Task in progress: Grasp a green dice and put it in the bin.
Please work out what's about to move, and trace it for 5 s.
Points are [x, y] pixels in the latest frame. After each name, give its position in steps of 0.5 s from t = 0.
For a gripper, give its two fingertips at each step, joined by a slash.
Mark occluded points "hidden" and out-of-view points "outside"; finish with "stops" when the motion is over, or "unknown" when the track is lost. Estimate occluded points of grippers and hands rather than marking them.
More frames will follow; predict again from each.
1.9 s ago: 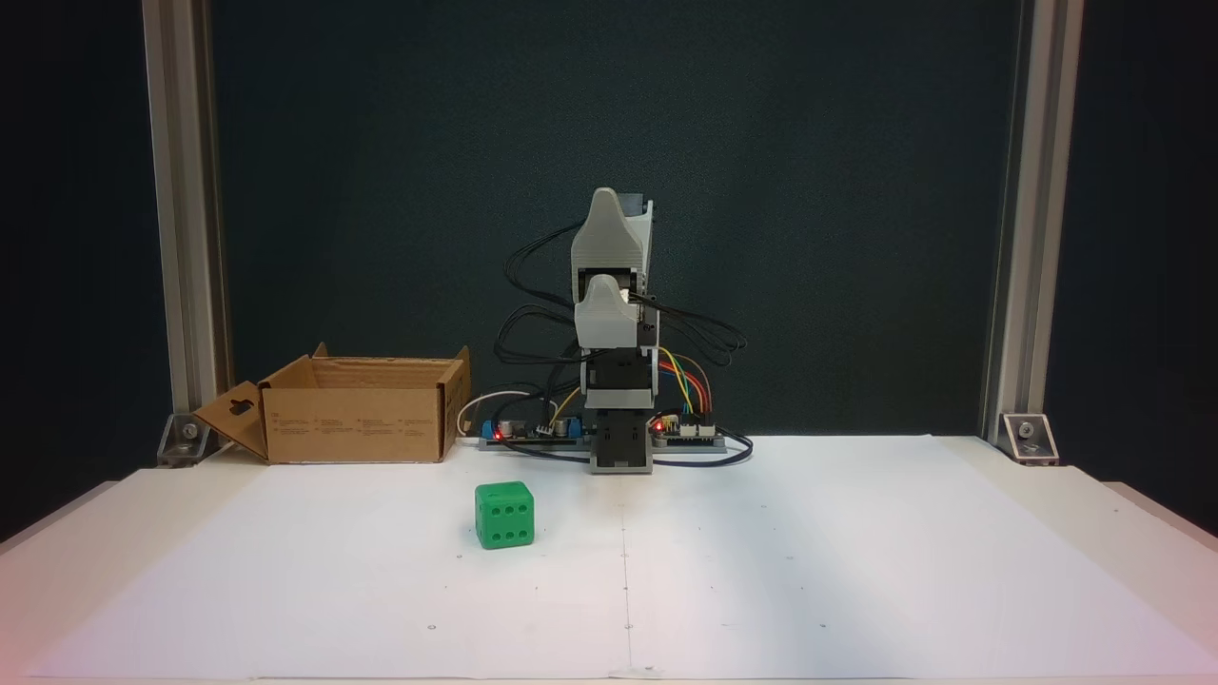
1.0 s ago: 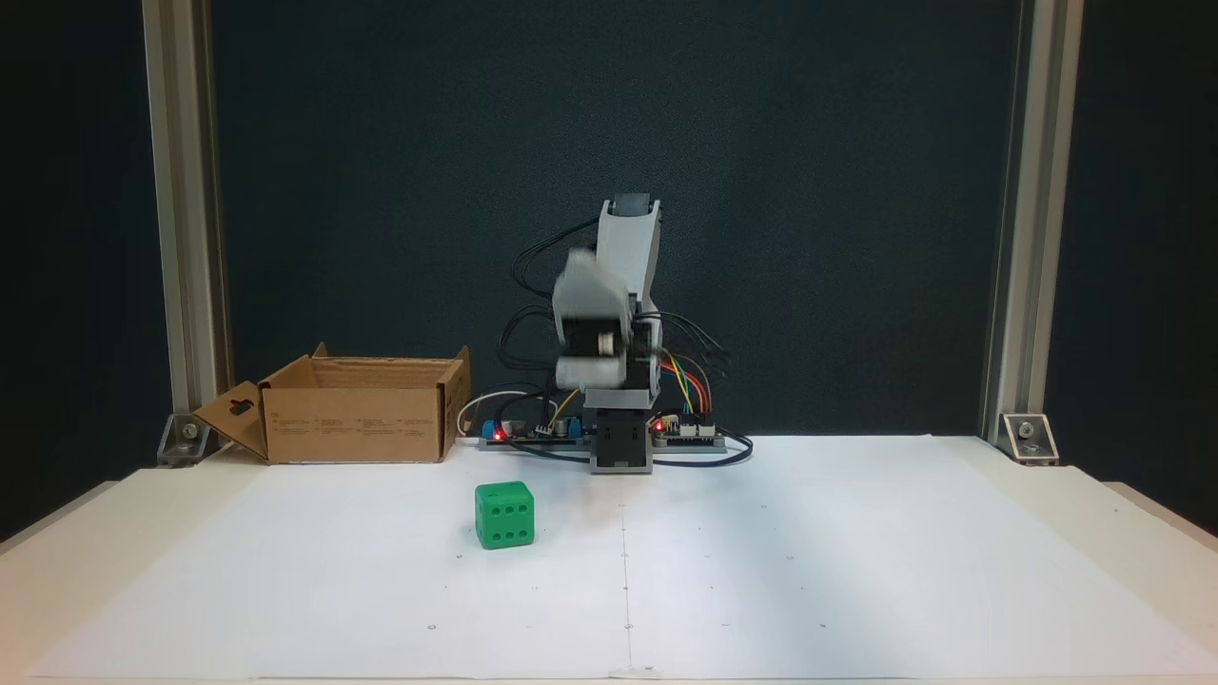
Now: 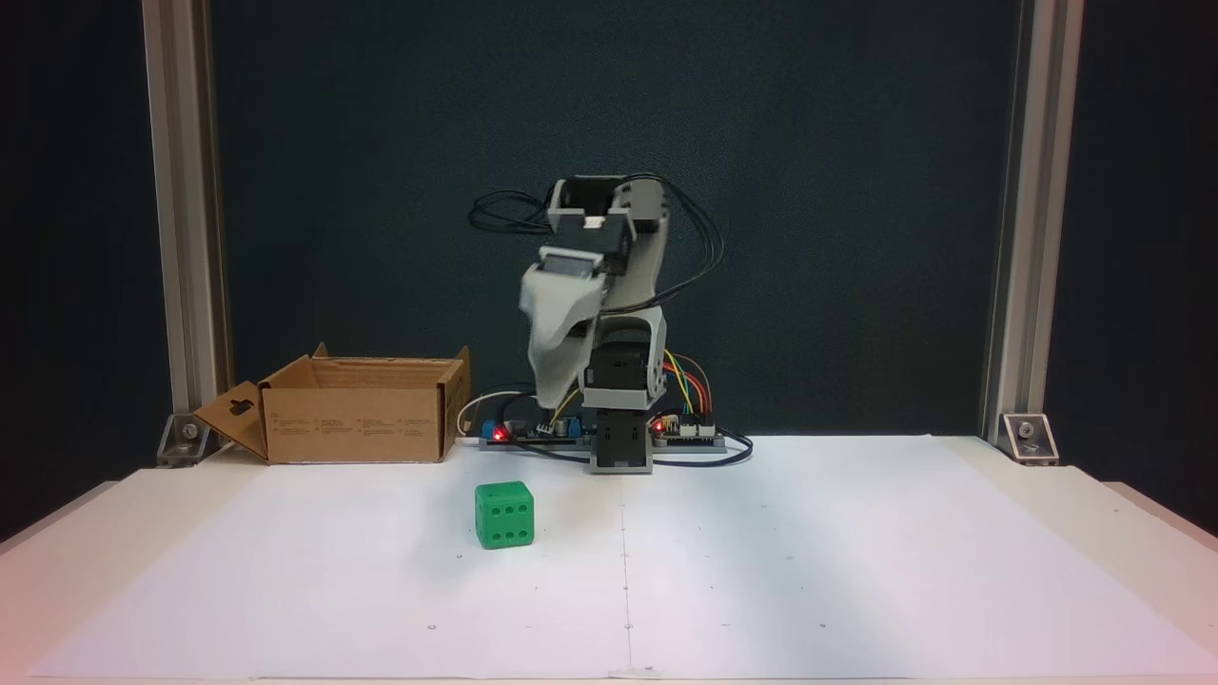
gripper: [508, 304]/[551, 363] [513, 338]/[568, 367] [487, 327]/[556, 344] [467, 352]/[541, 363] [470, 393]/[544, 397] [443, 422]/[521, 430] [430, 443]/[510, 449] [411, 453]/[493, 460] [411, 454]/[493, 461] [409, 476]/[491, 481] [406, 480]/[488, 486]

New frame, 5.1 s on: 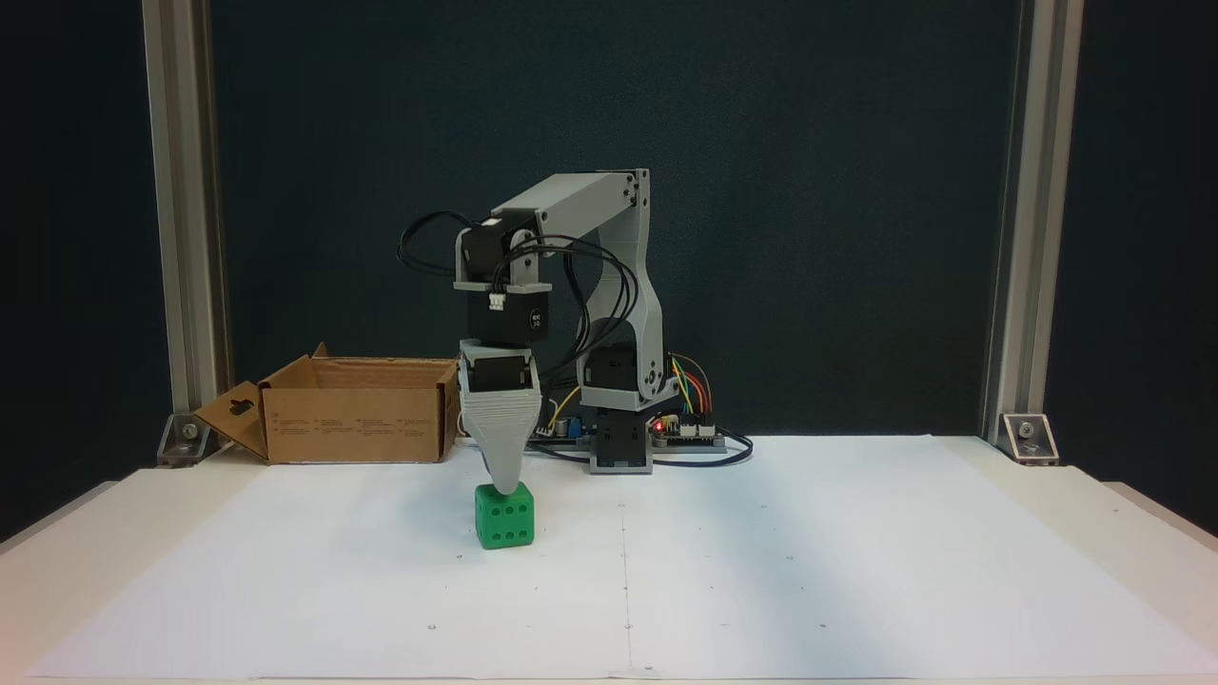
green dice: [504, 516] [504, 516] [504, 516] [504, 516] [504, 516] [503, 516] [497, 490] [485, 426] [456, 372] [403, 332] [350, 291]
gripper: [410, 486]/[491, 490] [411, 501]/[492, 505] [418, 520]/[499, 522] [422, 531]/[500, 532] [427, 538]/[501, 540] [422, 538]/[493, 542] [448, 546]/[488, 548] [445, 506]/[483, 507] [378, 358]/[415, 369] [280, 271]/[312, 290] [296, 291]/[320, 305]

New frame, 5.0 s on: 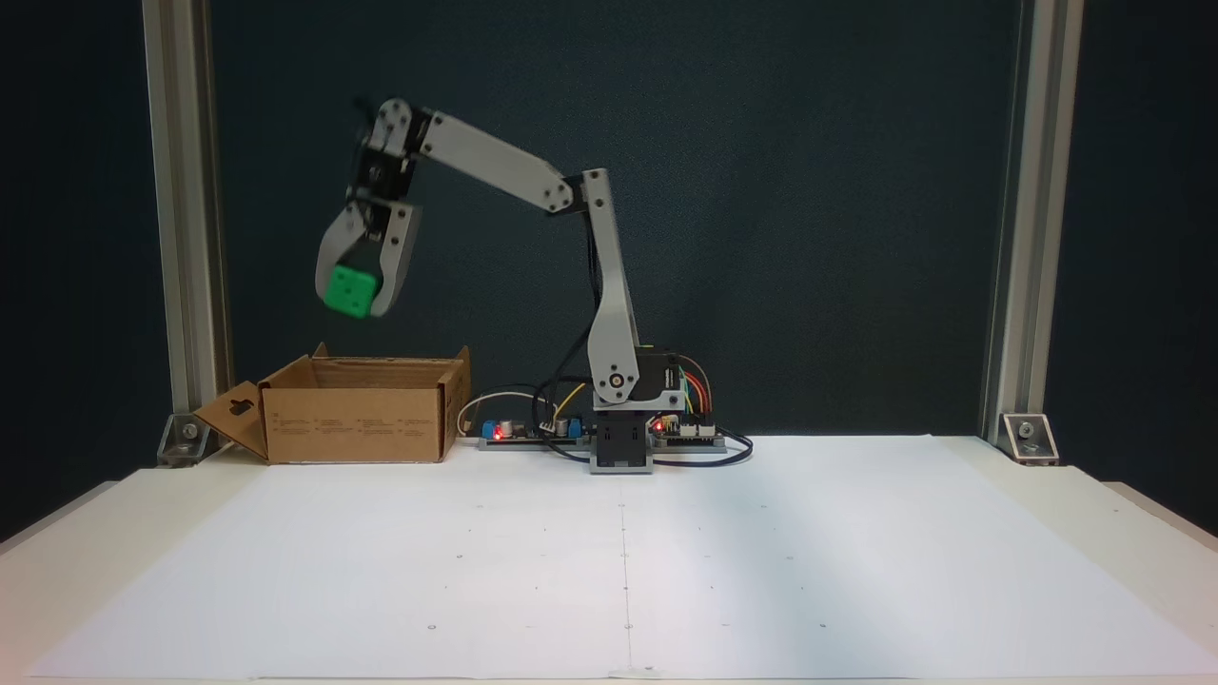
gripper: [296, 291]/[320, 305] [327, 395]/[347, 402] [316, 401]/[347, 414] [272, 281]/[299, 315] [227, 164]/[266, 222] [515, 20]/[528, 120] [607, 111]/[611, 213] [599, 182]/[603, 279] [604, 208]/[607, 303] [607, 239]/[608, 332] [618, 239]/[619, 327]

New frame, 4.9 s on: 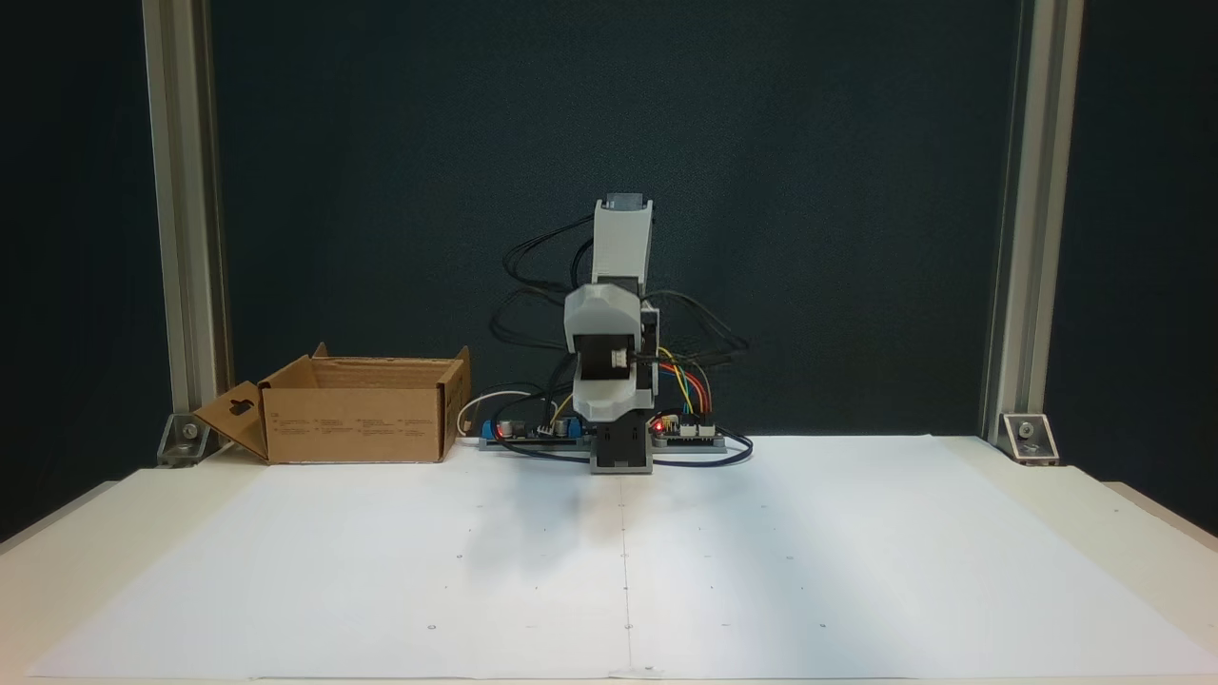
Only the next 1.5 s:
gripper: [617, 233]/[618, 322] [619, 194]/[619, 275] [620, 152]/[621, 211] [620, 152]/[621, 211]

